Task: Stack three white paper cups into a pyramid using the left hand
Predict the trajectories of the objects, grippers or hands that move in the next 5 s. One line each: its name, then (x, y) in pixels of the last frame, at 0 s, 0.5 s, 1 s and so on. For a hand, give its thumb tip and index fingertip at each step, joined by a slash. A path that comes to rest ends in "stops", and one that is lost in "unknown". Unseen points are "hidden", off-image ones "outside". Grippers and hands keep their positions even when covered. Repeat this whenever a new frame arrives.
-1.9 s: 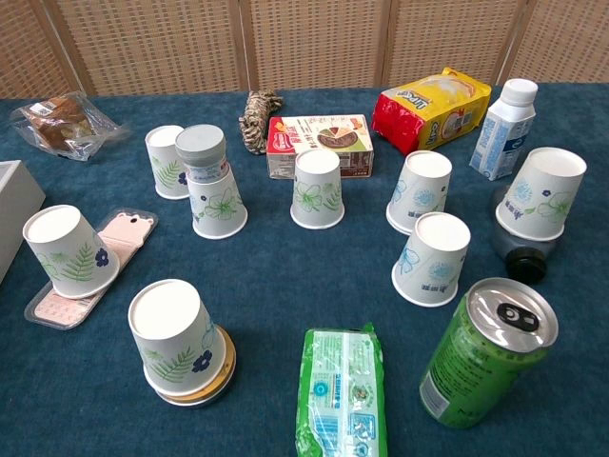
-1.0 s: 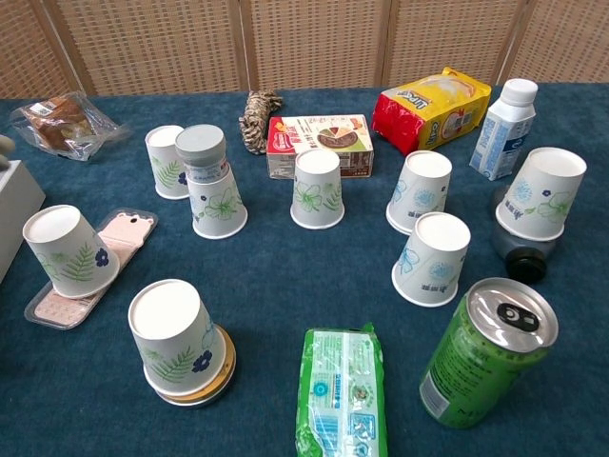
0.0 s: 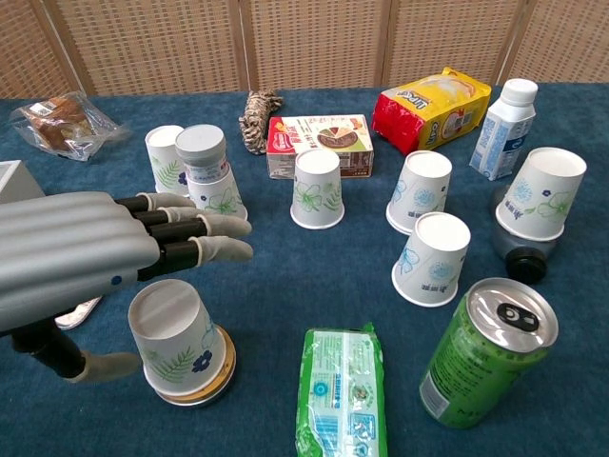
white paper cup with green leaf print: (177, 338) (186, 327) (220, 268) (272, 238) (309, 236) (343, 235) (352, 239) (363, 245) stops
silver five-fingered robot hand: (141, 362)/(252, 253) (155, 349)/(249, 260) (200, 275)/(269, 187) (264, 243)/(318, 156) (311, 242)/(354, 165) (348, 243)/(390, 167) (356, 247)/(398, 169) (346, 241)/(397, 148) (271, 183)/(325, 80) (171, 133)/(227, 23) (41, 165)/(113, 67)

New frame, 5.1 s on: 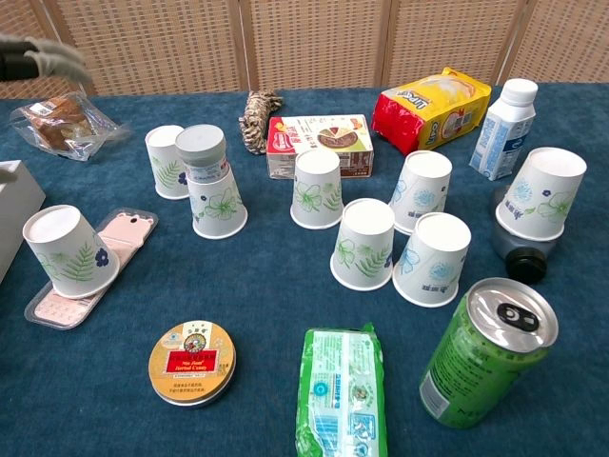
white paper cup with green leaf print: (71, 251) (71, 251) (71, 251) (71, 251) (68, 253) (115, 208) (224, 165) (348, 156) (399, 162) (410, 177) (420, 188)
silver five-fingered robot hand: (15, 175)/(91, 80) (0, 228)/(47, 127) (0, 262)/(57, 167) (17, 283)/(97, 194) (49, 273)/(91, 228) (95, 230)/(141, 183) (202, 191)/(248, 133) (333, 181)/(374, 119) (385, 185)/(423, 124) (392, 195)/(425, 138) (408, 202)/(451, 119)

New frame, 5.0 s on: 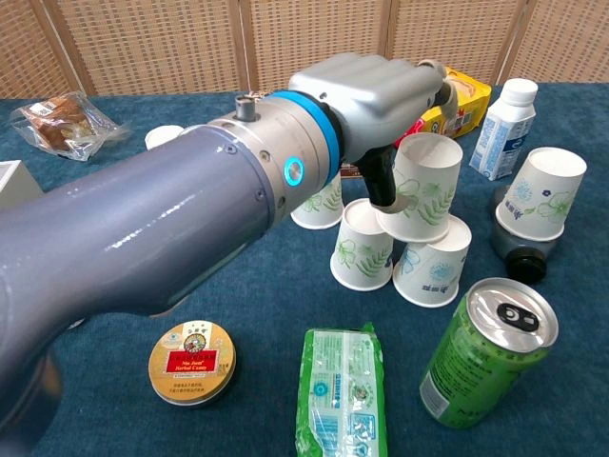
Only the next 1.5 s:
silver five-fingered robot hand: (408, 202)/(451, 119) (366, 163)/(417, 53) (223, 98)/(276, 0) (40, 70)/(105, 0)

